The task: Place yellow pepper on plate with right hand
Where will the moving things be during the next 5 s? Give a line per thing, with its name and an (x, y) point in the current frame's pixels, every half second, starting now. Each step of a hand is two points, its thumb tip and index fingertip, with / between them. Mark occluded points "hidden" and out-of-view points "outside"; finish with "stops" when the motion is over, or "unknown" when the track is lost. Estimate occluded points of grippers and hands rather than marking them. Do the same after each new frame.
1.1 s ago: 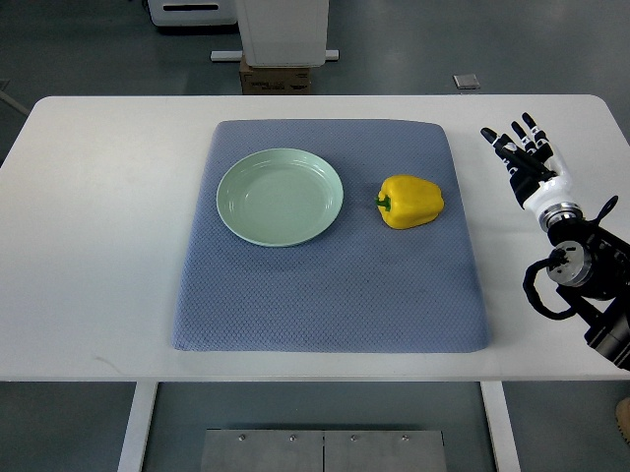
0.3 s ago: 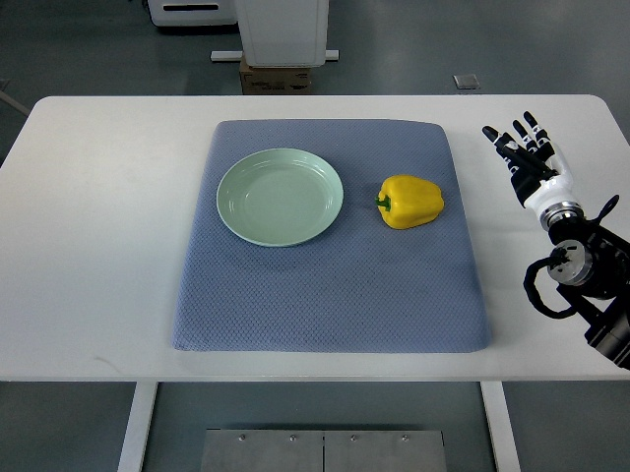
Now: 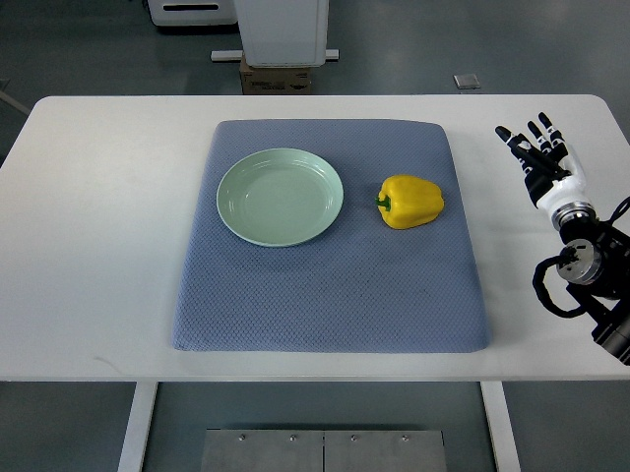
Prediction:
yellow bell pepper: (409, 202) (409, 202) (409, 202) (409, 202) (409, 202) (409, 202) (409, 202) (409, 202) (407, 192) (400, 161) (376, 131)
right robot hand: (512, 147)/(497, 129) (512, 129)/(498, 114) (443, 106)/(485, 53) (427, 197)/(448, 109) (409, 222)/(404, 132) (402, 226)/(392, 144) (395, 229)/(381, 154) (390, 230)/(375, 168) (387, 215)/(376, 168) (378, 180)/(374, 131) (354, 146)/(355, 95)

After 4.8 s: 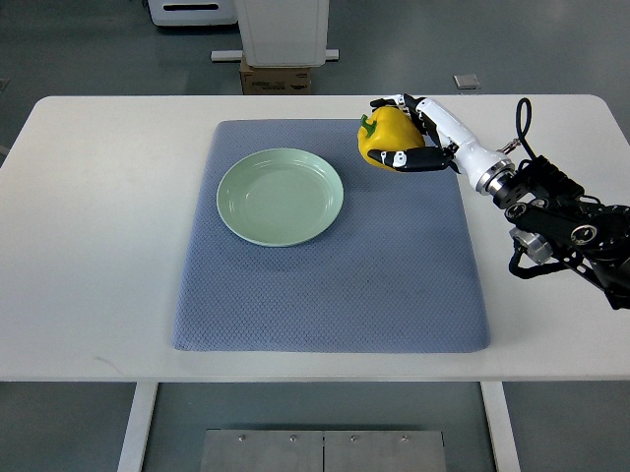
yellow bell pepper: (391, 139) (353, 120) (307, 120) (326, 136) (323, 158) (319, 177) (313, 181) (307, 185) (282, 195) (289, 202) (291, 204)
right robot hand: (368, 153)/(370, 103) (330, 135)/(332, 82) (284, 138)/(287, 82) (303, 155)/(303, 104) (300, 174)/(300, 126) (296, 191)/(296, 144) (290, 195)/(290, 149) (285, 199)/(285, 153) (283, 211)/(292, 134) (295, 169)/(323, 91) (327, 149)/(370, 88)

